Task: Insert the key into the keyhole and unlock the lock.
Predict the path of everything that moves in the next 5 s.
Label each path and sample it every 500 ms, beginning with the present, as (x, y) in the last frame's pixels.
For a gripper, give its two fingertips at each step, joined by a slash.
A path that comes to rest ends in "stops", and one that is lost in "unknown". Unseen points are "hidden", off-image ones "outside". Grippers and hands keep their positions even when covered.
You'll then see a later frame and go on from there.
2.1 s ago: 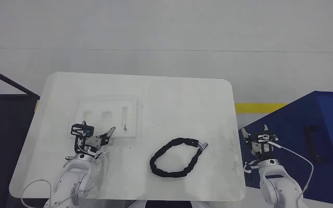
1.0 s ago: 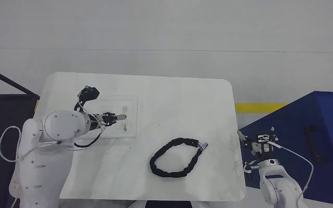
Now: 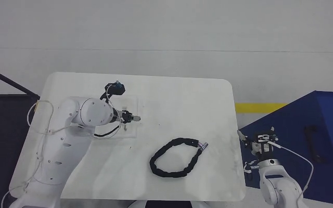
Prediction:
small silver key: (125, 127) (125, 127) (125, 127) (125, 127) (121, 124) (110, 122) (99, 123) stops
robot's left gripper: (112, 115)/(141, 119) (114, 121)/(135, 128) (120, 126)/(135, 131) (123, 125)/(128, 127) (122, 120)/(122, 120) (120, 115)/(120, 115) (96, 122)/(97, 122) stops
robot's right gripper: (236, 132)/(269, 128) (236, 132)/(269, 128) (236, 132)/(269, 128) (236, 132)/(269, 128) (236, 132)/(269, 128) (236, 132)/(269, 128) (236, 132)/(269, 128) (236, 132)/(269, 128) (219, 140)/(251, 132) (214, 143)/(251, 144) (203, 148)/(236, 151)

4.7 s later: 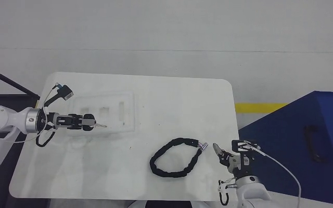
black chain lock: (177, 158) (177, 158) (177, 158) (177, 158) (177, 158) (177, 158) (177, 158) (177, 157) (174, 157) (162, 158) (154, 160)
robot's right gripper: (212, 145)/(247, 145) (198, 154)/(232, 154) (195, 161)/(228, 159) (184, 165)/(214, 169) (187, 158)/(217, 166) (183, 154)/(214, 164) (184, 150)/(210, 157) (190, 152)/(203, 155) (196, 153)/(198, 153) (181, 154)/(181, 155) (175, 155)/(176, 155)

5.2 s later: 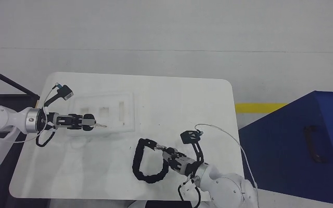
small silver key: (99, 125) (99, 125) (99, 125) (91, 116) (90, 114) (100, 122) (110, 130) (114, 133) stops
black chain lock: (151, 161) (132, 155) (134, 151) (132, 142) (132, 138) (133, 139) (134, 141) (134, 144) stops
robot's left gripper: (97, 122)/(97, 122) (97, 122)/(97, 122) (97, 122)/(97, 122) (99, 120)/(99, 120) (95, 128)/(94, 128) (103, 131)/(103, 131) (109, 132)/(109, 132) (111, 130)/(111, 130) stops
robot's right gripper: (163, 154)/(163, 154) (143, 150)/(143, 150) (143, 147)/(143, 147) (142, 141)/(142, 141) (140, 132)/(140, 132) (144, 138)/(144, 138) (143, 140)/(142, 140) (141, 142)/(141, 142) (140, 145)/(140, 145) stops

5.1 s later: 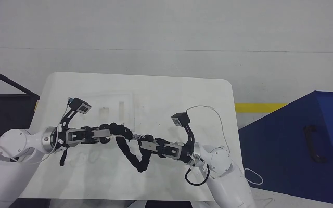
small silver key: (116, 135) (118, 136) (119, 139) (122, 140) (122, 141) (121, 141) (121, 141) (123, 134) (124, 133) (124, 135) (126, 137)
robot's left gripper: (113, 132)/(113, 132) (115, 133)/(115, 133) (118, 137)/(118, 137) (120, 140)/(120, 140) (119, 139)/(119, 139) (121, 140)/(121, 140) (122, 139)/(117, 139) (118, 133)/(99, 130) (119, 136)/(109, 136) (121, 135)/(118, 135) (122, 137)/(122, 137)
robot's right gripper: (139, 144)/(139, 144) (139, 146)/(138, 146) (138, 147)/(138, 147) (137, 149)/(137, 149) (137, 147)/(137, 147) (135, 151)/(135, 151) (136, 151)/(136, 151) (140, 144)/(140, 144) (142, 140)/(142, 140) (140, 142)/(140, 141) (140, 141)/(140, 141)

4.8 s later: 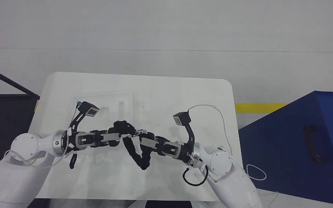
small silver key: (125, 136) (128, 138) (131, 139) (132, 141) (131, 142) (133, 142) (133, 142) (134, 141) (140, 137) (146, 133) (152, 131)
black chain lock: (135, 142) (135, 145) (136, 145) (135, 146) (135, 147) (135, 147) (135, 147) (138, 146) (146, 143) (154, 139) (159, 142)
robot's left gripper: (122, 136)/(122, 136) (124, 139)/(124, 139) (125, 139)/(125, 139) (128, 143)/(128, 143) (127, 145)/(127, 145) (134, 139)/(134, 139) (130, 150)/(130, 150) (132, 145)/(132, 145) (123, 140)/(131, 153) (98, 124)/(119, 165) (113, 121)/(128, 163)
robot's right gripper: (140, 141)/(140, 141) (138, 143)/(138, 143) (139, 143)/(138, 142) (141, 138)/(141, 138) (139, 142)/(139, 141) (140, 140)/(140, 140) (139, 141)/(139, 141) (139, 141)/(139, 141) (142, 136)/(142, 136) (157, 129)/(157, 129) (159, 131)/(159, 130)

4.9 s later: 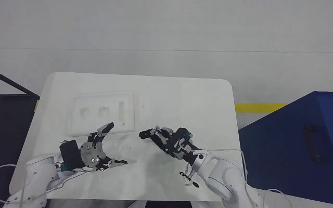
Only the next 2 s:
black chain lock: (159, 140) (159, 147) (155, 156) stops
robot's left gripper: (111, 122)/(127, 164) (118, 121)/(131, 163) (123, 125)/(135, 167) stops
robot's right gripper: (158, 132)/(159, 132) (154, 139)/(154, 138) (157, 137)/(158, 136) (165, 140)/(165, 139) (160, 153)/(168, 136)

